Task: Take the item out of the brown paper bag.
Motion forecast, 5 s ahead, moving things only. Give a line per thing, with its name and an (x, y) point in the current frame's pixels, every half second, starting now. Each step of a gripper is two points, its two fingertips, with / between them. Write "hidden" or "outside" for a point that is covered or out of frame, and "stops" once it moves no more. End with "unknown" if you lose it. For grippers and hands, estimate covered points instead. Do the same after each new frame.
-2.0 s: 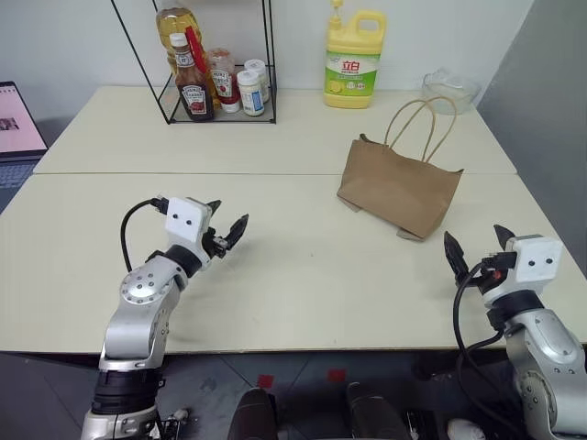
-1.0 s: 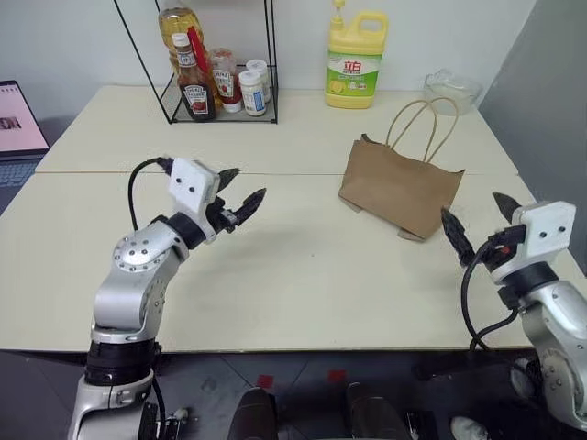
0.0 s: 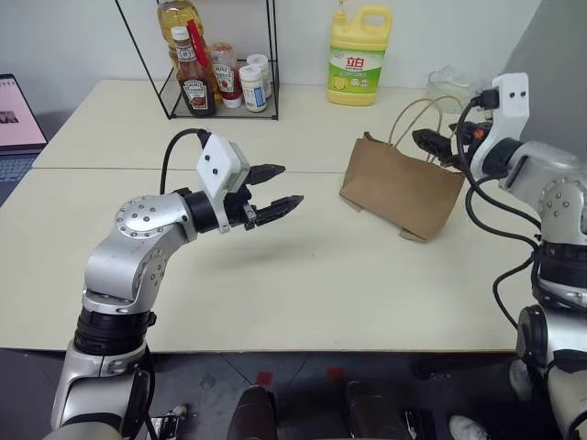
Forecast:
brown paper bag: (401, 181) (400, 174) (398, 166) (353, 149) (291, 160) (290, 168) (296, 173) (304, 171) (308, 170) (309, 176) (310, 190)
left gripper: (285, 168)/(305, 196) (269, 180)/(289, 206) (249, 194)/(269, 217) (233, 224)/(254, 244) (226, 224)/(248, 243) (224, 222)/(247, 240) (227, 215)/(250, 235) (236, 184)/(258, 203) (245, 131)/(247, 135) (254, 135)/(256, 139) (262, 181)/(264, 186)
right gripper: (412, 134)/(449, 126) (411, 113)/(435, 107) (410, 95)/(417, 91) (356, 71)/(361, 67) (285, 85)/(290, 82) (280, 96)/(285, 91) (284, 114)/(300, 94) (354, 180)/(373, 145) (361, 217)/(387, 184) (369, 223)/(399, 194) (368, 246)/(394, 213)

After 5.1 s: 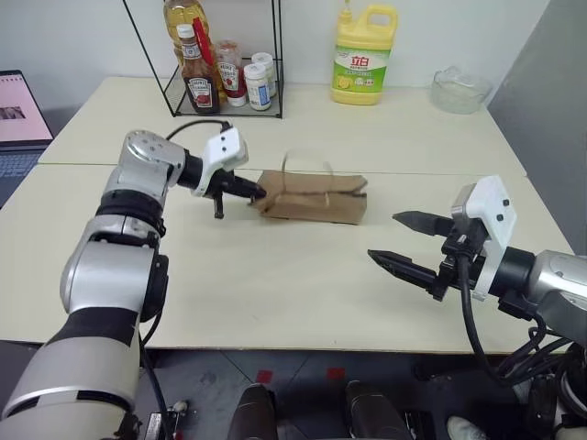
brown paper bag: (310, 193) (308, 246) (312, 244) (312, 243) (313, 243) (313, 239) (313, 236) (314, 234) (317, 232) (320, 230) (320, 226)
left gripper: (263, 191)/(266, 195) (263, 241)/(266, 245) (285, 272)/(270, 293) (301, 278)/(290, 292) (315, 281)/(311, 286) (324, 266)/(321, 269) (327, 249)/(324, 253) (330, 234)/(328, 237) (334, 212)/(333, 216) (338, 191)/(338, 195) (340, 165)/(340, 169)
right gripper: (368, 251)/(393, 216) (370, 262)/(394, 225) (360, 300)/(378, 260) (356, 309)/(374, 268) (354, 314)/(372, 272) (349, 323)/(357, 279) (338, 331)/(333, 287) (331, 329)/(323, 293) (330, 320)/(325, 298) (328, 312)/(327, 304) (327, 314)/(327, 309)

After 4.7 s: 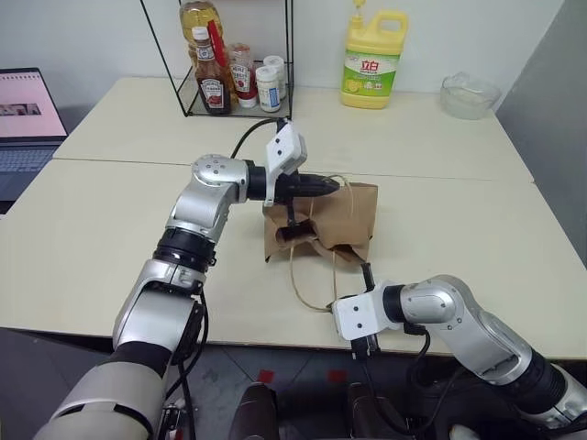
brown paper bag: (321, 229) (319, 225) (321, 223) stops
orange soda bottle: hidden (321, 223) (321, 223) (321, 223) (320, 222) (319, 222) (320, 223) (317, 224) (313, 224) (309, 224) (303, 224)
left gripper: (339, 183)/(339, 187) (341, 153)/(341, 156) (344, 155)/(344, 159) (347, 161)/(347, 164) (346, 154)/(346, 157) (346, 147)/(346, 151) (349, 147)/(349, 151) (348, 147)/(348, 151) (345, 148)/(345, 151) (342, 148)/(342, 152) (340, 147)/(340, 151)
right gripper: (327, 310)/(327, 305) (327, 317)/(327, 312) (335, 308)/(334, 295) (329, 280)/(336, 258) (309, 247)/(327, 217) (305, 242)/(318, 209) (306, 241)/(317, 207) (307, 242)/(316, 206) (307, 241)/(314, 207) stops

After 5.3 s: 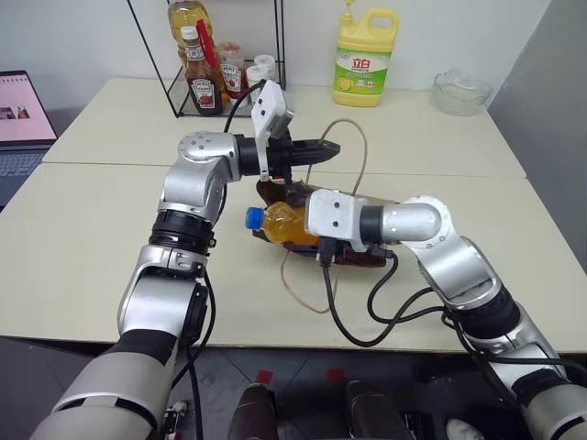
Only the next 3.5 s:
brown paper bag: (325, 220) (325, 216) (328, 214) (329, 212) (331, 211) (332, 210) (338, 202) (346, 192)
orange soda bottle: (300, 225) (309, 172) (368, 93) (434, 175) (460, 244) (463, 246) stops
left gripper: (339, 147)/(339, 150) (345, 140)/(345, 144) (344, 146)/(344, 149) (343, 145)/(343, 148) (343, 144)/(343, 147) (342, 143)/(342, 147) (338, 138)/(343, 149) (336, 129)/(348, 153)
right gripper: (305, 245)/(312, 207) (278, 196)/(305, 138) (333, 111)/(377, 53) (409, 189)/(437, 146) (442, 258)/(455, 223) (424, 251)/(444, 208) (397, 234)/(428, 185) (393, 229)/(427, 181)

